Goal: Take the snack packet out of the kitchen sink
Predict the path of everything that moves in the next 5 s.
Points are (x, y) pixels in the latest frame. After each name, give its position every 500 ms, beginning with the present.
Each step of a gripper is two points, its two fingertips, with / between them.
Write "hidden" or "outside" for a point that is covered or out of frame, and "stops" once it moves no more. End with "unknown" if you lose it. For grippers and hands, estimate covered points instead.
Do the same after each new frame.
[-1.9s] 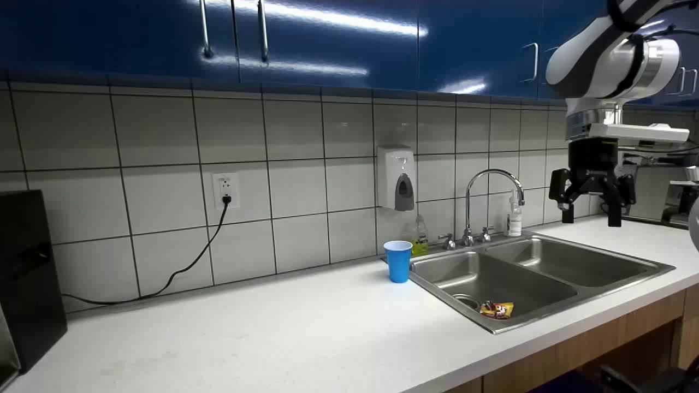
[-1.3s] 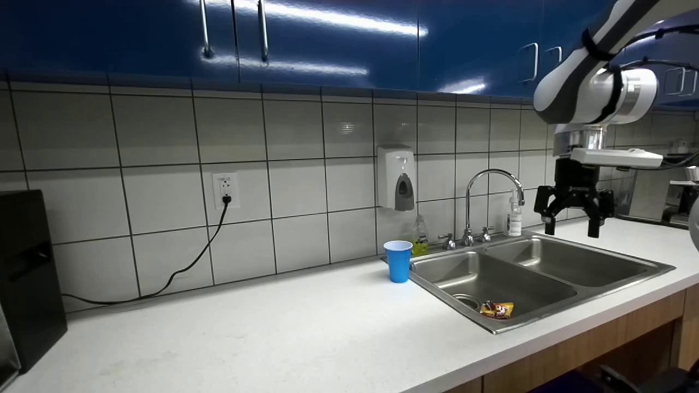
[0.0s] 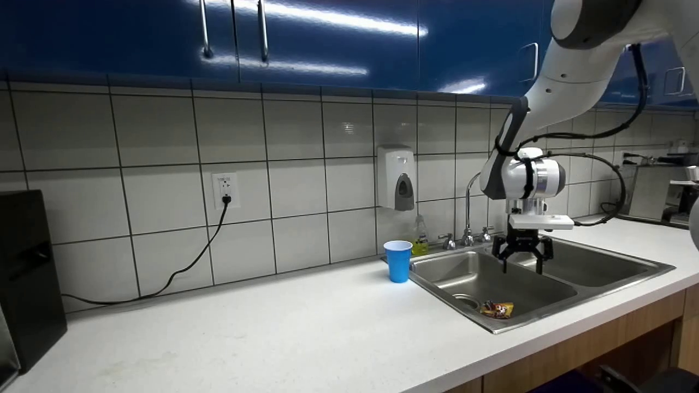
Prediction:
brown and yellow snack packet: (497, 313) (497, 313) (497, 313) (497, 313) (497, 313) (498, 314) (498, 314) (494, 301) (490, 283) (498, 273) (499, 272)
gripper: (538, 273)/(506, 273) (530, 288)/(500, 289) (523, 299)/(493, 301) (513, 305)/(484, 307) (507, 310)/(487, 312) (497, 312)/(494, 312) (495, 311)/(495, 311) (491, 301)/(491, 302) (486, 271)/(486, 271) (499, 254)/(498, 254) (490, 265)/(490, 265)

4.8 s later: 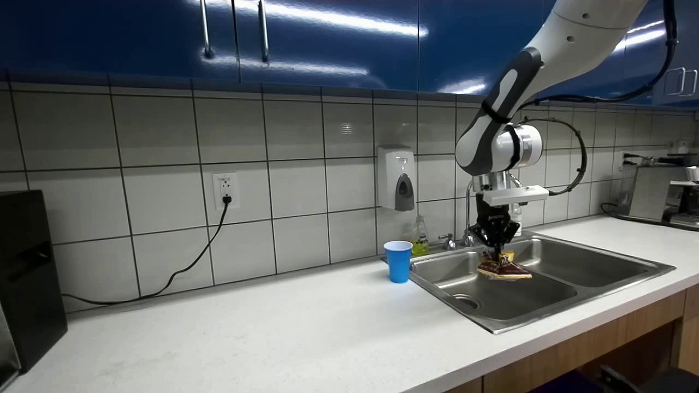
brown and yellow snack packet: (502, 267) (493, 280) (484, 293) (484, 293) (482, 295) (466, 301) (451, 303) (441, 306) (441, 311) stops
gripper: (497, 259)/(497, 259) (480, 275)/(480, 276) (477, 283)/(476, 284) (477, 284)/(476, 284) (476, 286)/(475, 286) (460, 293)/(459, 293) (441, 293)/(441, 293) (437, 298)/(437, 298) (436, 302)/(436, 302) (439, 302)/(432, 306) (442, 288)/(422, 301)

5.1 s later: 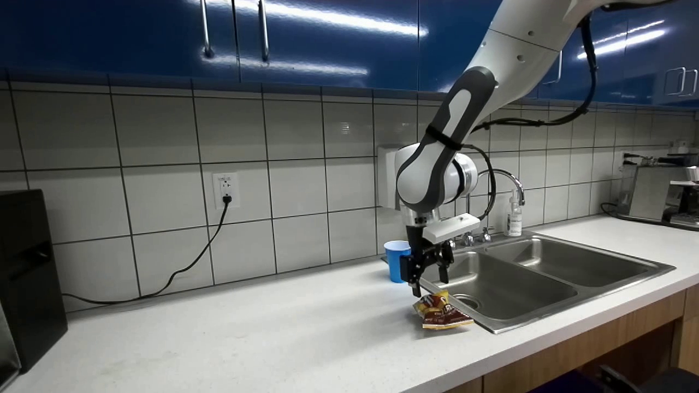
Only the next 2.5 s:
gripper: (442, 282)/(419, 296) (446, 270)/(420, 281) (466, 268)/(437, 276) (487, 266)/(457, 275) (494, 265)/(463, 274) (495, 265)/(463, 274)

